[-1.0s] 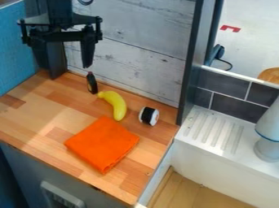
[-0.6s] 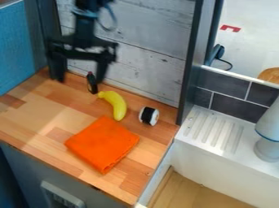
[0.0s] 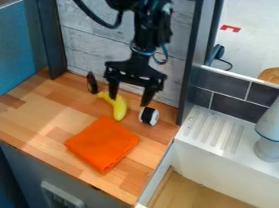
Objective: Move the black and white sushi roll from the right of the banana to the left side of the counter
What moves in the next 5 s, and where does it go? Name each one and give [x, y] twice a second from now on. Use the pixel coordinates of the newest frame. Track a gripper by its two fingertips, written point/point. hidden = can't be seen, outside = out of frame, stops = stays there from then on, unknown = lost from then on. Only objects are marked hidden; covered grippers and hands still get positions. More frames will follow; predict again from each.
black and white sushi roll: [149, 116] [149, 116] [149, 116] [148, 116] [147, 116] [143, 113] [102, 94] [64, 100] [36, 105] [29, 112] [27, 116]
black robot gripper: [112, 99]/[143, 106] [126, 110]/[156, 117] [132, 113]/[160, 120] [135, 115]/[160, 121] [136, 116]/[156, 122] [132, 114]/[152, 118] [90, 98]/[112, 99] [53, 105]/[75, 106] [25, 110]/[47, 109] [18, 116]/[39, 115] [10, 109]/[41, 107]

